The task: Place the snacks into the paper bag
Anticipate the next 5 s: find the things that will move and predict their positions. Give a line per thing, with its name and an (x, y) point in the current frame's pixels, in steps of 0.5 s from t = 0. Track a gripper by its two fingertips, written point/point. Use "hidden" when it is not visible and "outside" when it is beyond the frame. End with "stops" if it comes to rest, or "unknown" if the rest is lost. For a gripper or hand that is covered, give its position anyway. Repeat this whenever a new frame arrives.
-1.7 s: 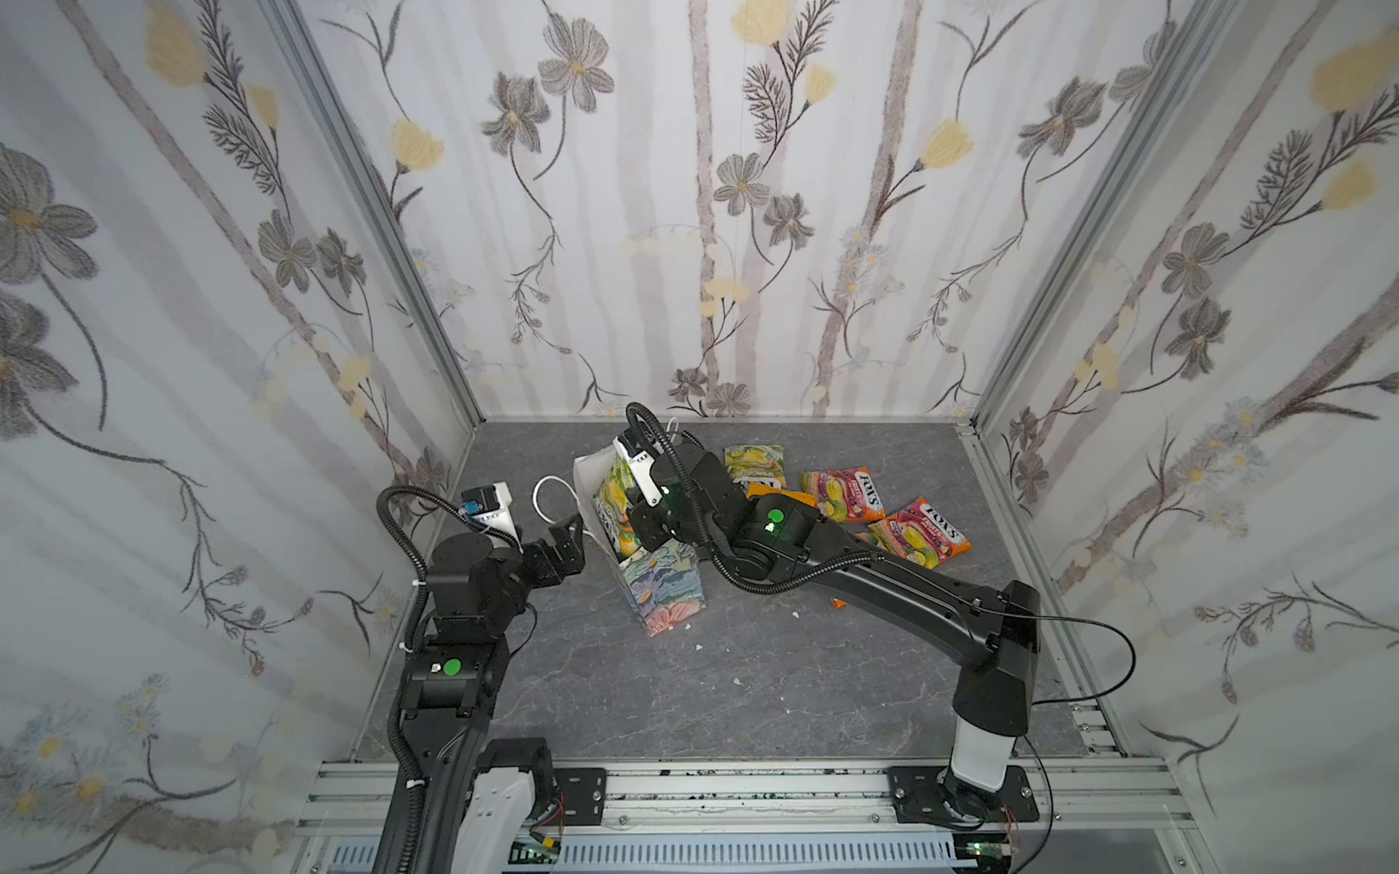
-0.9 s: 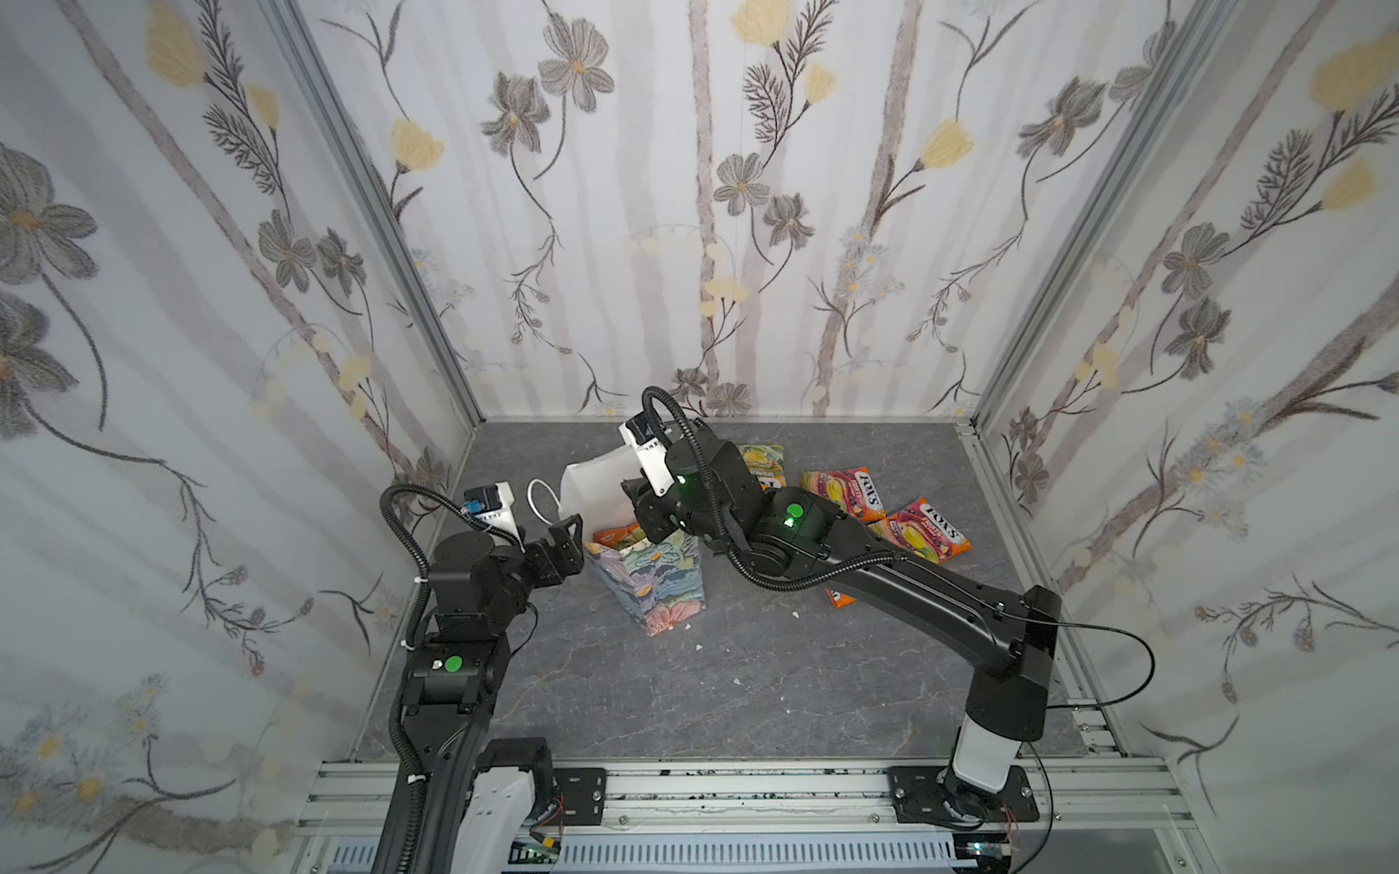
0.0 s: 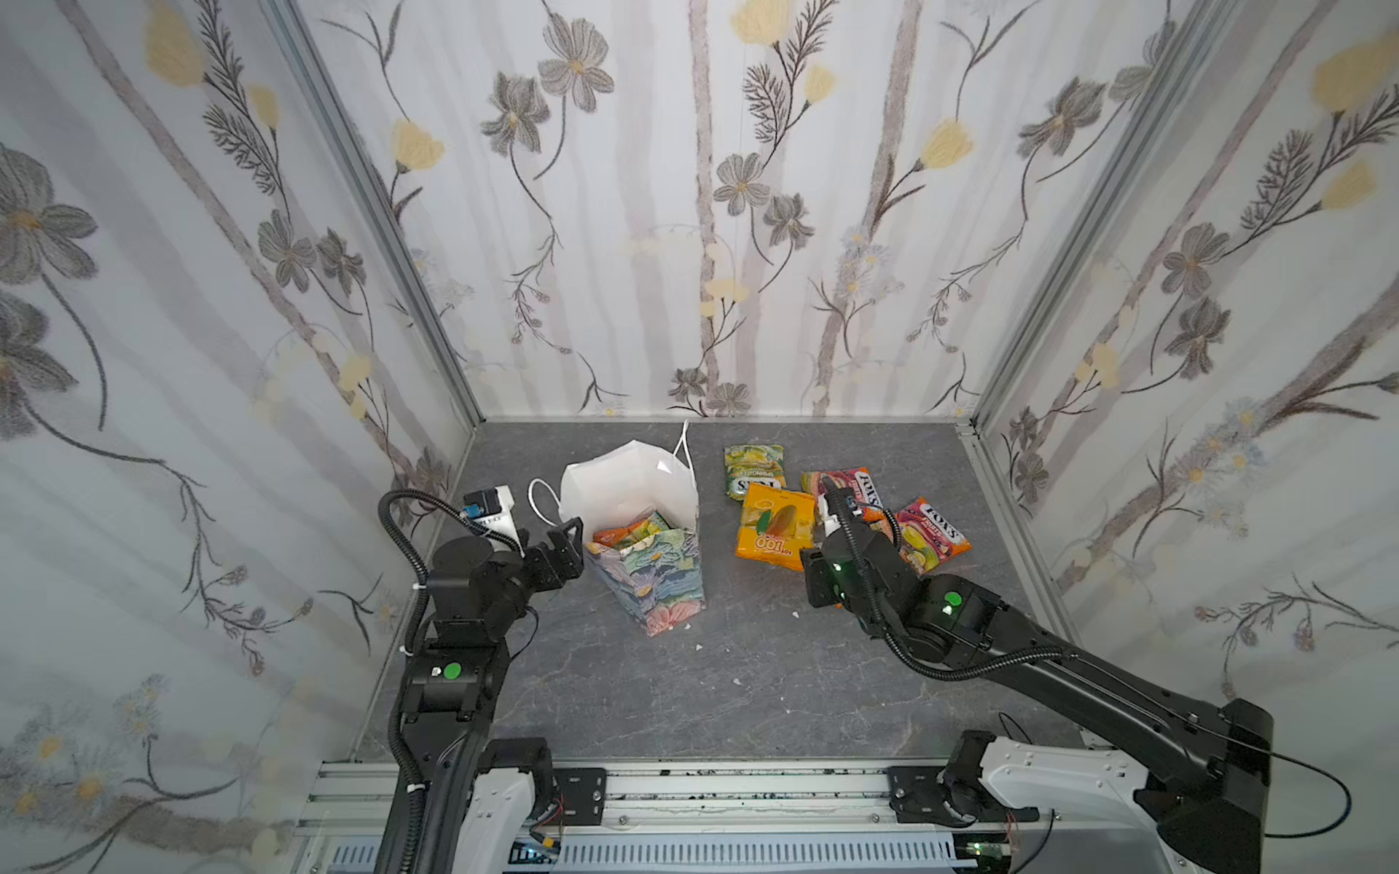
orange Fox's candy packet: (842, 568) (842, 568) (842, 567) (843, 564) (844, 564) (844, 562) (840, 559) (836, 554) (830, 547) (811, 535) (786, 514)
robot's right gripper: (801, 553)/(828, 548) (813, 578)/(838, 574) (822, 586)/(844, 582) (822, 591)/(843, 586) (827, 592)/(848, 588) (830, 589)/(845, 585) (835, 588)/(835, 588) (828, 578)/(828, 578) (814, 562)/(815, 562) (798, 539)/(798, 538) (781, 506)/(781, 506)

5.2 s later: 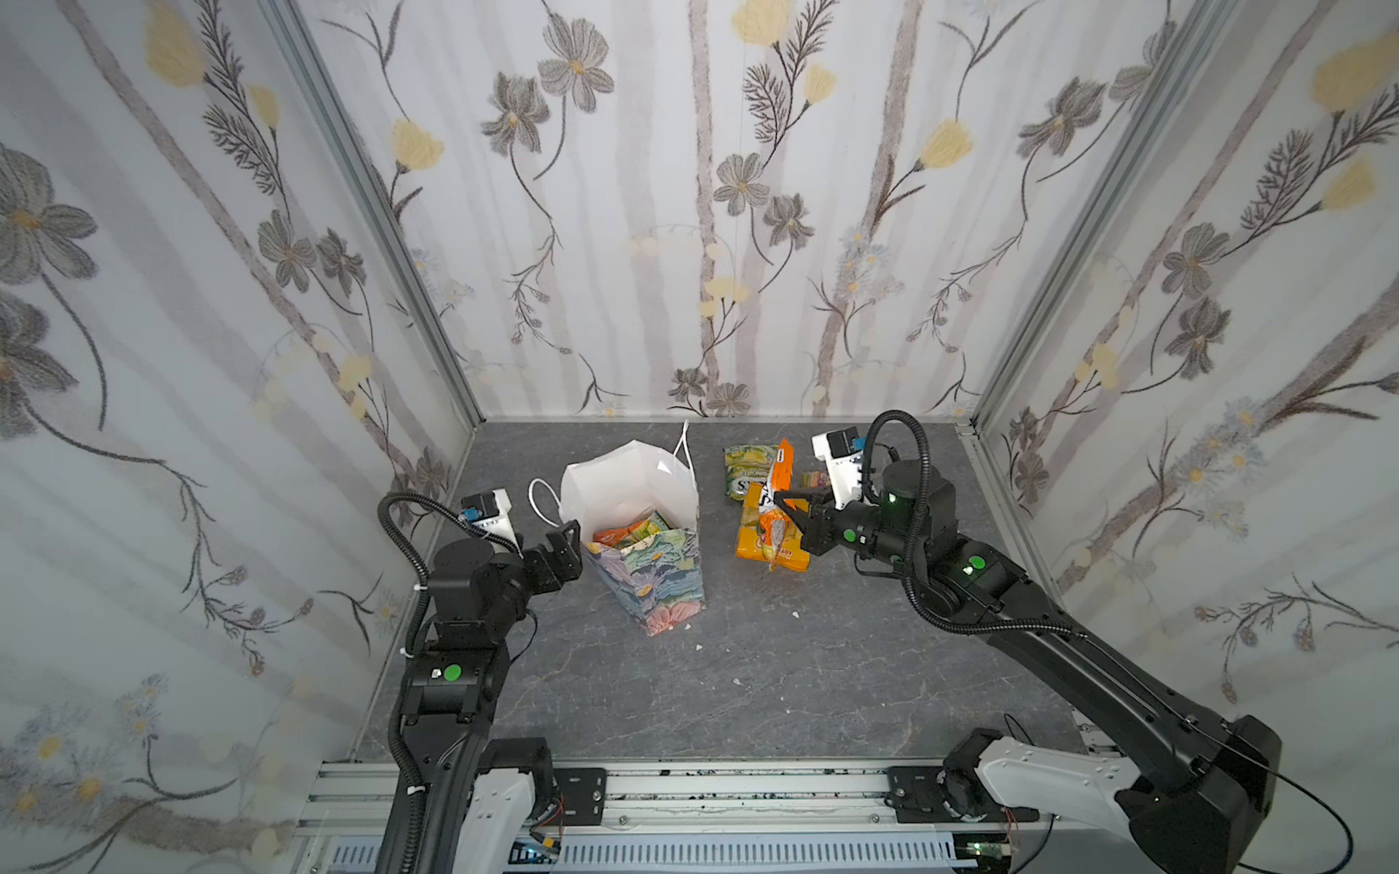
orange Fox's candy packet: (774, 505) (720, 499) (669, 482) (634, 469) (637, 456) (631, 462) (630, 471) (630, 527) stops
robot's left gripper: (526, 531)/(577, 523) (527, 532)/(578, 524) (527, 532)/(578, 524) (527, 532)/(578, 525) (527, 532)/(578, 525) (528, 532)/(579, 525) (528, 533)/(579, 525) (528, 533)/(579, 525) (528, 533)/(579, 525) (526, 533)/(577, 525) (513, 503)/(566, 493)
robot's right gripper: (774, 496)/(774, 496) (715, 493)/(715, 493) (661, 474)/(661, 474) (626, 461)/(626, 460) (634, 445)/(635, 445) (626, 446)/(626, 446) (623, 456)/(623, 456) (619, 468)/(629, 456) (626, 464)/(637, 452) (658, 483)/(681, 467) (678, 465)/(678, 465)

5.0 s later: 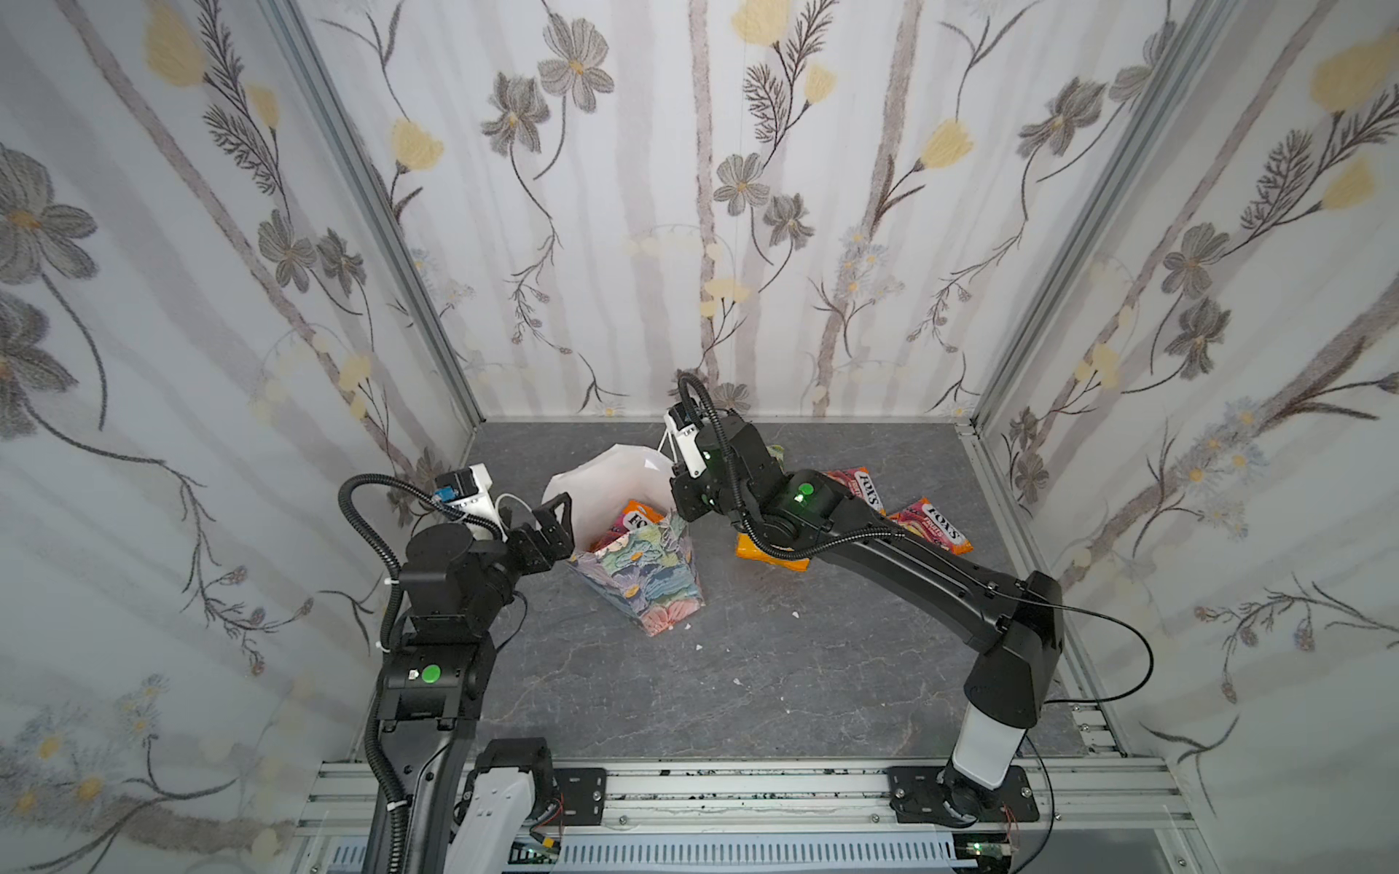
orange Fox's candy packet: (638, 529) (660, 527) stops
robot's left gripper: (513, 505)/(567, 496) (563, 510)/(583, 508) (591, 502)/(607, 502) (574, 495)/(594, 495) (557, 497)/(585, 496) stops
robot's right gripper: (675, 467)/(676, 467) (719, 487)/(719, 487) (709, 497)/(718, 493) (744, 497)/(769, 485) (841, 518)/(874, 521) (875, 528)/(916, 525) (875, 536)/(916, 530) (864, 534)/(903, 525) (881, 554)/(919, 544) (900, 561)/(936, 554) (906, 559)/(917, 557)

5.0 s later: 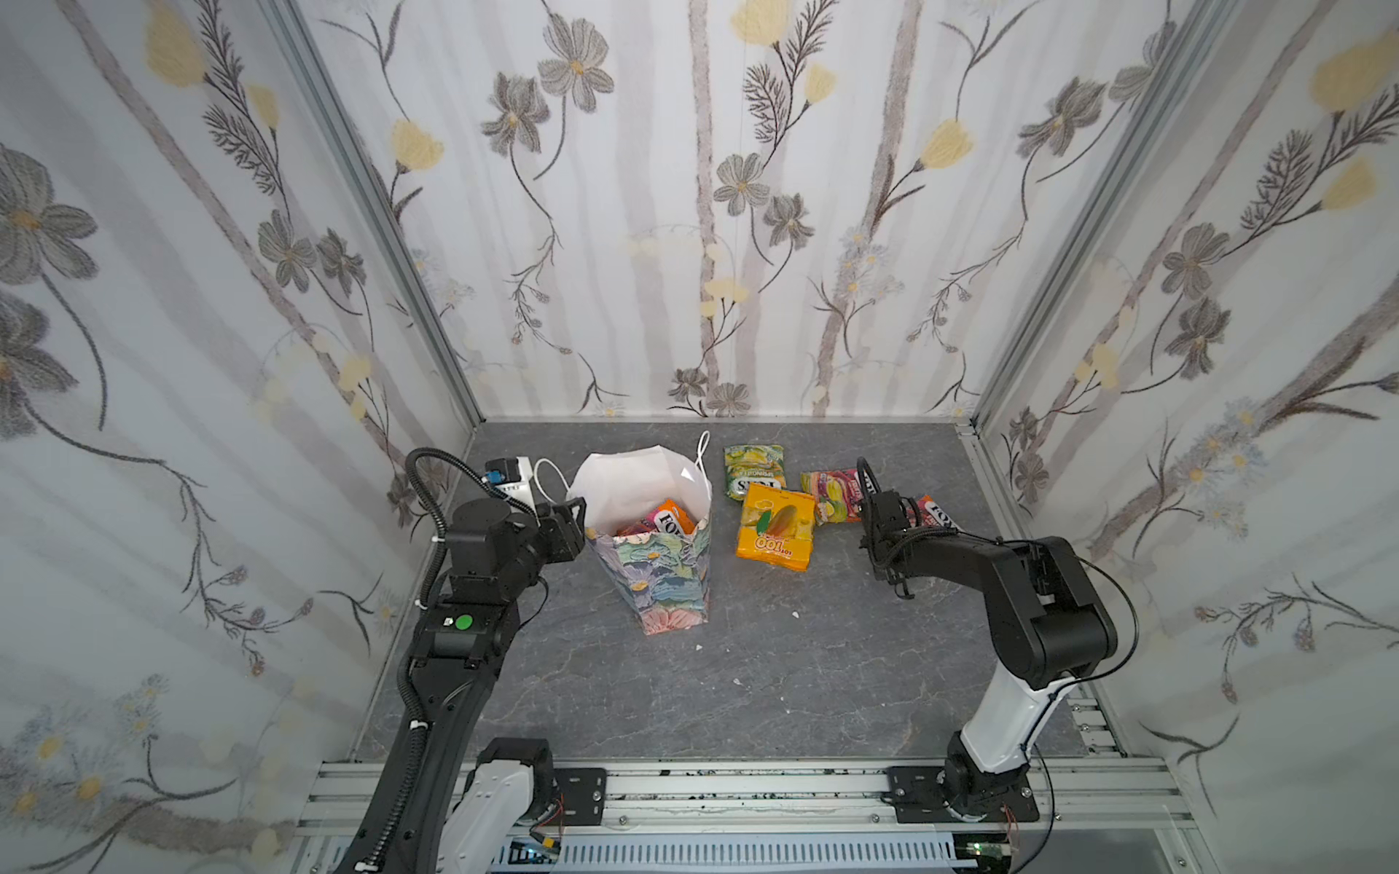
pink and yellow Fox's candy packet: (918, 529) (912, 524) (901, 516) (883, 500) (870, 472) (855, 459) (786, 452) (718, 446) (657, 455) (646, 465) (655, 472)
robot's right gripper: (906, 559)/(917, 557) (905, 551)/(905, 551) (898, 534)/(898, 534) (891, 512)/(891, 512) (882, 480)/(882, 480) (862, 465)/(862, 465) (819, 456)/(819, 455) (759, 449)/(759, 448) (676, 464)/(676, 463) (653, 455)/(653, 455) (673, 453)/(673, 453)

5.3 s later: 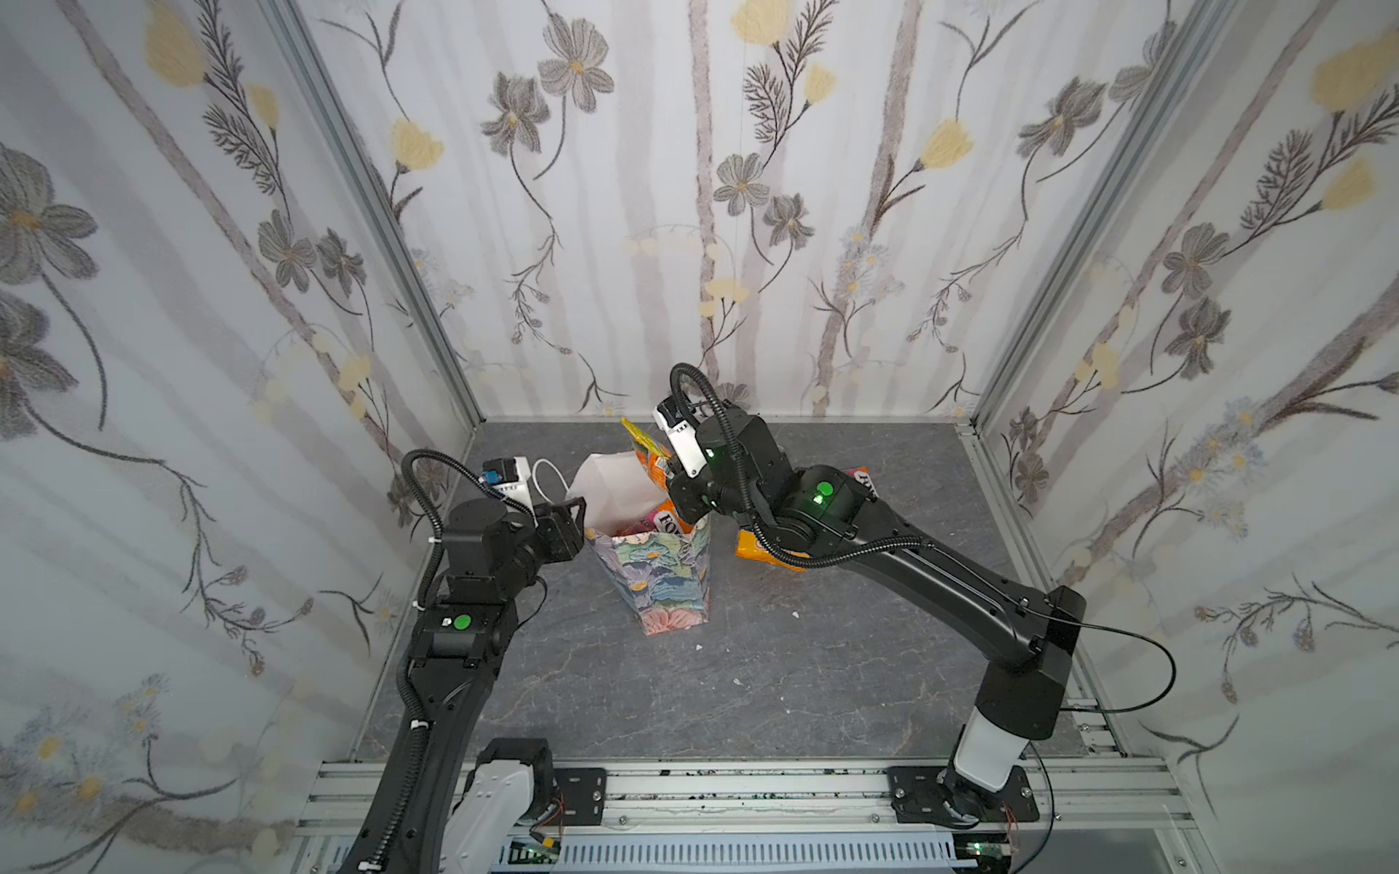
pink and yellow Fox's candy packet: (660, 476) (653, 502) (640, 533) stops
robot's right gripper: (671, 461)/(671, 460) (646, 482)/(667, 466) (679, 470)/(704, 454) (761, 458)/(785, 450) (816, 475)/(838, 474) (814, 470)/(842, 470) (826, 462)/(864, 461) (817, 459)/(852, 456) (820, 482)/(853, 480) (834, 513)/(868, 514) (831, 482)/(867, 485)

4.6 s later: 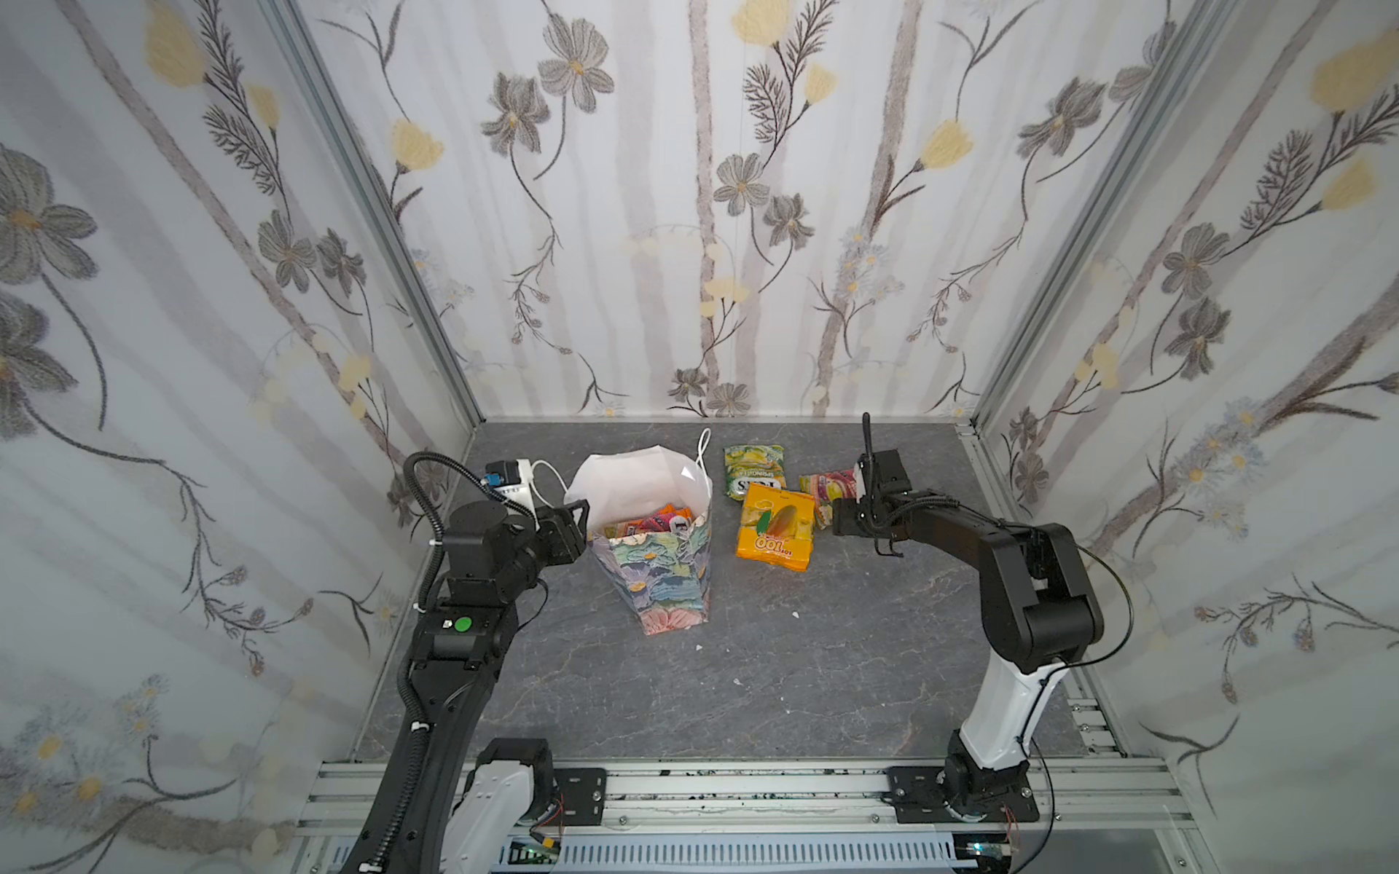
pink and yellow Fox's candy packet: (842, 498) (849, 515) (856, 531) (856, 557) (839, 594) (839, 594) (839, 595) (839, 596) (847, 589) (877, 550) (844, 514)
robot's right gripper: (836, 519)/(870, 520) (828, 475)/(862, 477) (825, 481)/(858, 481) (833, 539)/(866, 541) (853, 561)/(889, 568) (864, 586)/(893, 601) (863, 585)/(887, 600) (868, 581)/(880, 589) (878, 567)/(879, 567) (877, 526)/(878, 527) (854, 484)/(855, 484)

